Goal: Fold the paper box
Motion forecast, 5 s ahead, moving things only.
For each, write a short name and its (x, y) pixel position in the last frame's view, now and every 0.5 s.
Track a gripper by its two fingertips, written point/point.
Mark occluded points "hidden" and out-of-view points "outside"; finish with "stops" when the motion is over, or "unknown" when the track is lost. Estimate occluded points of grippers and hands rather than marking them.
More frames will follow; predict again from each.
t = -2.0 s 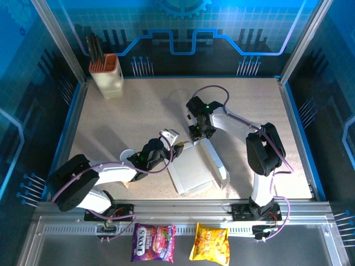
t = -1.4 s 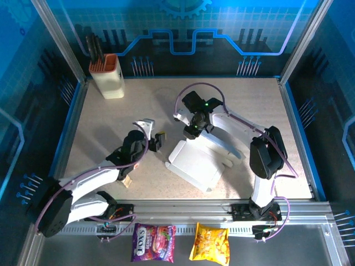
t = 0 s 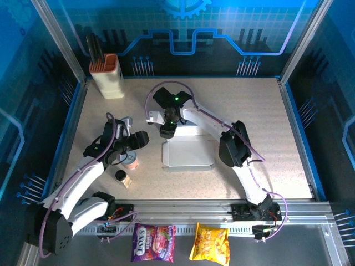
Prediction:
robot's left gripper: (136, 140)/(147, 137) (146, 132)/(156, 129) (162, 121)/(168, 119) (166, 123)/(170, 122) (168, 123)/(171, 122) (169, 123)/(171, 123) (170, 123)/(172, 123) (169, 124)/(171, 123) (167, 123)/(169, 123) stops
robot's right gripper: (165, 136)/(166, 125) (183, 117)/(189, 111) (201, 119)/(204, 119) (201, 124)/(204, 124) (204, 123)/(211, 123) (208, 122)/(218, 123) (207, 122)/(212, 124) (218, 123)/(226, 126) (219, 138)/(227, 141) (215, 136)/(221, 140) (214, 134)/(218, 137)

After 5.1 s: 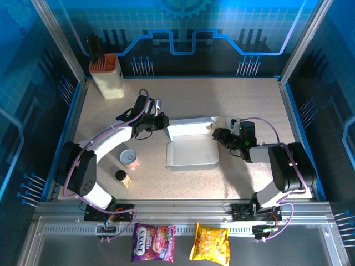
white paper box: (193, 144) (193, 144) (192, 142) (192, 142) (192, 142) (192, 142) (193, 142) (199, 145) (196, 149) (193, 152) (192, 152)
robot's left gripper: (166, 123)/(168, 123) (166, 124)/(168, 123) (167, 124)/(169, 123) (166, 123)/(168, 123) (166, 123)/(168, 123) (166, 124)/(168, 123) (166, 124)/(168, 124) (170, 137)/(174, 136) (171, 149)/(177, 147) (173, 147)/(178, 146) (171, 142)/(177, 140)
robot's right gripper: (212, 133)/(216, 136) (207, 132)/(211, 134) (204, 134)/(208, 137) (209, 133)/(213, 135) (216, 124)/(223, 125) (216, 123)/(221, 123) (217, 126)/(218, 126) (213, 128)/(213, 128) (198, 130)/(198, 130) (188, 133)/(188, 133) (183, 136)/(183, 136)

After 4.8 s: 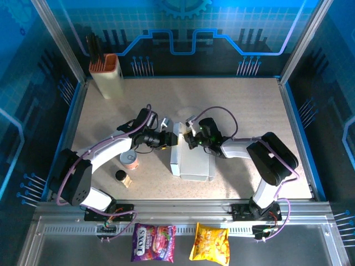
white paper box: (192, 152) (191, 152) (190, 152) (188, 153) (186, 154) (185, 156) (184, 158) (183, 160) (185, 162) (187, 164) (187, 165)
robot's left gripper: (172, 145)/(178, 143) (170, 140)/(175, 139) (171, 139)/(175, 138) (171, 139)/(176, 137) (168, 132)/(175, 129) (172, 125)/(184, 122) (173, 128)/(185, 126) (174, 131)/(183, 129) stops
robot's right gripper: (185, 135)/(185, 135) (183, 136)/(183, 136) (183, 134)/(183, 134) (184, 136)/(185, 135) (185, 136)/(185, 136) (185, 137)/(185, 137) (184, 138)/(184, 138) (184, 140)/(184, 140) (181, 141)/(185, 137) (188, 138)/(193, 134) (183, 140)/(185, 136)

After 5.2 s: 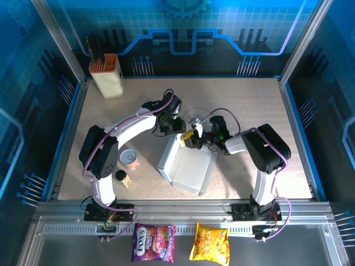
white paper box: (187, 165) (187, 165) (184, 164) (185, 166) (184, 166) (181, 165) (179, 164) (179, 164) (181, 163) stops
robot's left gripper: (176, 133)/(183, 132) (176, 133)/(183, 132) (175, 132)/(182, 131) (175, 135)/(183, 134) (176, 136)/(185, 135) (175, 136)/(186, 135) (167, 132)/(179, 130) (166, 135)/(172, 134) stops
robot's right gripper: (182, 140)/(184, 137) (179, 139)/(181, 137) (178, 137)/(179, 136) (178, 139)/(180, 137) (178, 138)/(181, 135) (178, 137)/(180, 135) (178, 136)/(180, 134) (178, 135)/(179, 133) (176, 134)/(178, 132) stops

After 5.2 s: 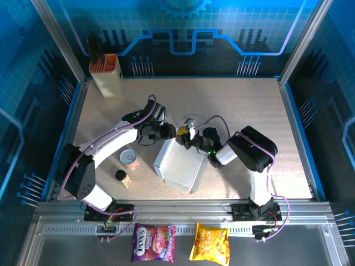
white paper box: (181, 162) (181, 162) (181, 162) (181, 162) (181, 162) (182, 161) (183, 157) (185, 152) (186, 148) (186, 146) (186, 144)
robot's left gripper: (166, 136)/(174, 135) (162, 133)/(176, 132) (171, 129)/(185, 130) (172, 133)/(183, 135) (174, 134)/(180, 135) (173, 134)/(178, 135) (165, 127)/(170, 126) (166, 126)/(172, 125) (167, 124)/(173, 123) (144, 123)/(159, 118) (131, 127)/(145, 120)
robot's right gripper: (175, 133)/(177, 130) (184, 139)/(189, 134) (201, 142)/(208, 136) (209, 148)/(216, 143) (210, 150)/(217, 145) (210, 152)/(219, 148) (206, 156)/(216, 154) (206, 155)/(212, 155) (207, 154)/(207, 154) (211, 144)/(212, 144) (205, 132)/(205, 132)

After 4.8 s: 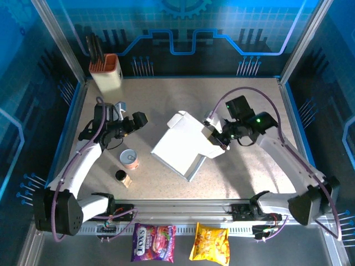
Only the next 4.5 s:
robot's left gripper: (132, 127)/(146, 119) (128, 130)/(139, 121) (125, 135)/(129, 122) (127, 124)/(136, 115) (140, 123)/(154, 123) (146, 126)/(159, 128) (151, 132)/(160, 135) (155, 130)/(162, 133) (157, 127)/(162, 129) (159, 128)/(161, 129)
robot's right gripper: (209, 139)/(209, 138) (199, 127)/(199, 126) (193, 125)/(193, 125) (190, 126)/(190, 120) (204, 120)/(211, 111) (211, 132)/(218, 127) (209, 129)/(214, 124) (207, 128)/(211, 126) stops

